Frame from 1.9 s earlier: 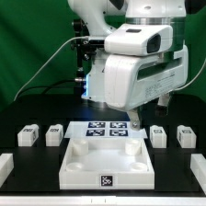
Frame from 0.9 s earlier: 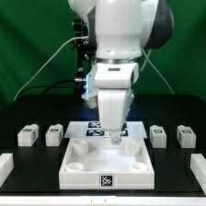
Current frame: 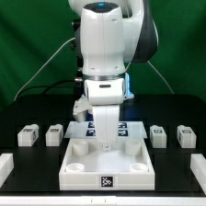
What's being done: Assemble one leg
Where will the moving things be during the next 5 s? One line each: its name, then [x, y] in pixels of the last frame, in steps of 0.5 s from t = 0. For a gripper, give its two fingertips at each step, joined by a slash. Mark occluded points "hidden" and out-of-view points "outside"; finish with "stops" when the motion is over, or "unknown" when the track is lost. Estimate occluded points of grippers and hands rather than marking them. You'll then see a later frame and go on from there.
white square tabletop: [107, 164] [109, 164] [115, 166] [145, 174] [158, 178] stops
gripper: [106, 149]/[106, 145] [106, 147]/[106, 146] [112, 149]/[112, 148] [142, 160]/[141, 159] [149, 161]/[148, 159] [150, 167]/[147, 154] [150, 169]/[146, 153] [146, 165]/[144, 149] [168, 140]/[185, 129] [177, 136]/[204, 129] [178, 126]/outside

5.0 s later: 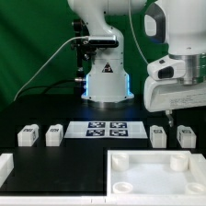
white table leg with tags: [186, 136] [186, 136] [186, 136] [186, 136] [189, 136] [190, 136] [188, 127] [184, 110] [177, 115] [172, 120] [182, 137]
gripper: [178, 126]/outside [178, 124]/outside [177, 135]/[204, 132] [177, 136]/[204, 134] [185, 136]/[197, 134] [185, 136]/[197, 134] [176, 123]/[189, 121] [177, 110]/[191, 107] [168, 110]/[185, 106] [159, 113]/[177, 111] [172, 130]/[191, 128]

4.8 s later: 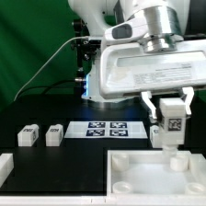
white table leg with tags: [172, 126] [196, 154] [197, 165] [197, 168] stops
gripper: [162, 121]/[181, 119] [185, 146]/[204, 143] [186, 157]/[204, 154] [187, 163]/[204, 160] [188, 163]/[204, 160] [178, 166]/outside [176, 166]/outside [177, 158]/outside [180, 157]/outside [179, 165]/outside [188, 163]/outside

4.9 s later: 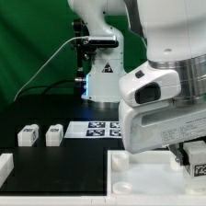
white table leg with tags: [197, 170] [195, 165] [194, 168] [200, 168] [194, 169] [194, 169] [195, 169] [195, 170] [196, 170] stops
gripper: [188, 163]/outside [187, 156]/outside [190, 156]/[204, 161] [204, 156]/outside [187, 153]/outside [173, 161]/outside [188, 160]/outside [196, 160]/[203, 167] [195, 158]/[204, 170] [181, 159]/outside [178, 165]/outside

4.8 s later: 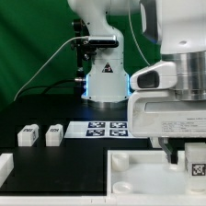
gripper: [178, 162]/outside [188, 164]/outside [188, 161]/[203, 168] [196, 159]/[201, 167] [191, 156]/outside [181, 159]/outside [182, 162]/outside [190, 160]/outside [201, 161]/[203, 169] [194, 158]/outside [181, 162]/outside

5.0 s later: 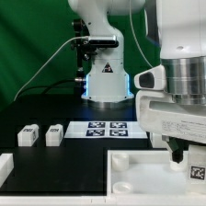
gripper: [181, 162]/outside [181, 164]/outside [192, 161]/[204, 168] [200, 161]/[199, 170] [199, 159]/[204, 176] [187, 159]/outside [174, 166]/outside [183, 165]/[202, 170] [189, 161]/[195, 170] [192, 160]/[189, 168] [191, 158]/[188, 171]

